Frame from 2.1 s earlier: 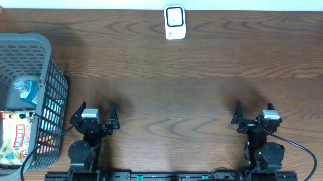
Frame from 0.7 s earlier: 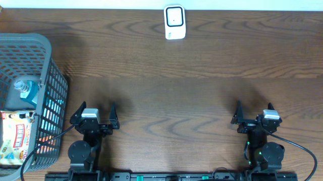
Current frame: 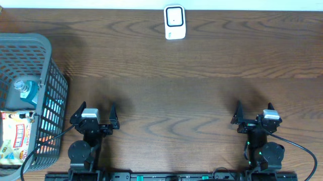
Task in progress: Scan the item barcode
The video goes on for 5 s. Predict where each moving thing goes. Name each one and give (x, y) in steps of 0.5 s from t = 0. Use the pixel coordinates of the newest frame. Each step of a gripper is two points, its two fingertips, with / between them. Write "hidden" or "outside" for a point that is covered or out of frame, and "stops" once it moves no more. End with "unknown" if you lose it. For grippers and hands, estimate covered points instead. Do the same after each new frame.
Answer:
robot's left gripper: (86, 102)/(113, 103) (86, 102)/(113, 103) (94, 103)/(119, 104) (88, 98)/(115, 101) (86, 98)/(113, 101) (85, 89)/(113, 92) (86, 79)/(115, 80) (74, 84)/(104, 80) (55, 79)/(87, 69) (22, 76)/(52, 56) (7, 73)/(36, 49)

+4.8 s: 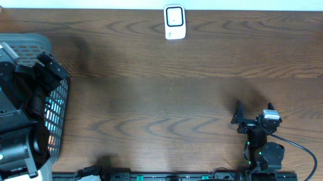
teal mouthwash bottle: hidden hidden hidden (29, 92) (29, 92) (29, 92) (29, 92) (29, 92) (29, 92) (22, 85) hidden
robot's left gripper: (19, 74)/(49, 53) outside/(11, 41) outside outside outside (0, 95)/(9, 67) (14, 102)/(23, 76) (26, 100)/(38, 77) (26, 101)/(35, 84) (22, 97)/(31, 81) outside

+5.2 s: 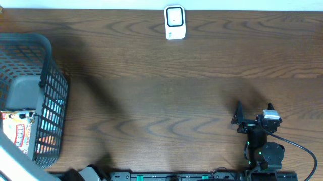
teal mouthwash bottle: hidden (53, 27) (125, 33) (165, 57) (175, 80) (173, 87) (175, 90) stops
robot's left gripper: outside (40, 51)/(50, 30) (114, 44)/(130, 30) (160, 62)/(179, 59) (165, 79)/(183, 81) (162, 85)/(180, 88) (166, 89)/(183, 91) (164, 87)/(188, 91) (154, 76)/(180, 78) (122, 59)/(152, 56) (63, 51)/(95, 38)

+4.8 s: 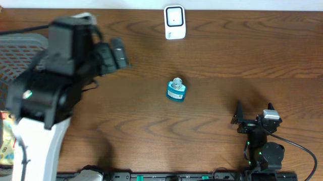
yellow printed wipes pack: (16, 138) (16, 138) (16, 138) (16, 138) (16, 138) (12, 126) (8, 112) (5, 78) (80, 59) (128, 77) (143, 89)
robot's left gripper: (89, 55)/(121, 46) (7, 58)/(32, 30) outside (8, 122)/(15, 98) (17, 129)/(23, 107) (27, 128)/(28, 122) (10, 114)/(10, 113) outside (81, 50)/(82, 51) (133, 73)/(133, 73) (143, 82)/(144, 82)

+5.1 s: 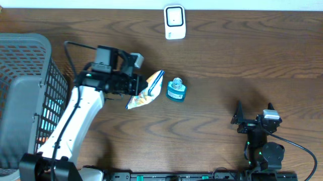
small light teal packet: (49, 115) (49, 115) hidden (49, 115) (49, 115) (49, 115) (49, 115) (50, 114) (46, 101) (38, 77) (47, 60)
robot's left gripper: (146, 85)/(147, 85) (142, 86)/(147, 88) (69, 53)/(102, 42) outside/(8, 65) (25, 118)/(24, 91) (42, 125)/(46, 101) (48, 132)/(54, 108) (50, 130)/(56, 106) (51, 119)/(52, 117) outside/(0, 87) (52, 70)/(52, 69)

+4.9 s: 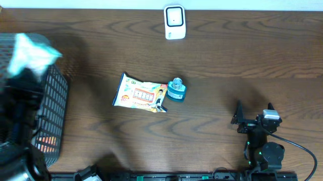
yellow printed wipes pack: (141, 94) (141, 94) (141, 94) (141, 94) (141, 94) (142, 91) (142, 86) stops
small light teal packet: (31, 57) (112, 71) (128, 78) (131, 85) (134, 108) (147, 106) (156, 102) stops
robot's left gripper: (29, 71)/(30, 70) (103, 77)/(104, 76) (121, 83)/(123, 83) (119, 90)/(120, 90) (119, 122)/(120, 122) (140, 113)/(141, 113) (143, 109)/(151, 103) (143, 93)/(145, 92) (142, 108)/(142, 107) (142, 106)/(143, 105) (141, 101)/(142, 100)

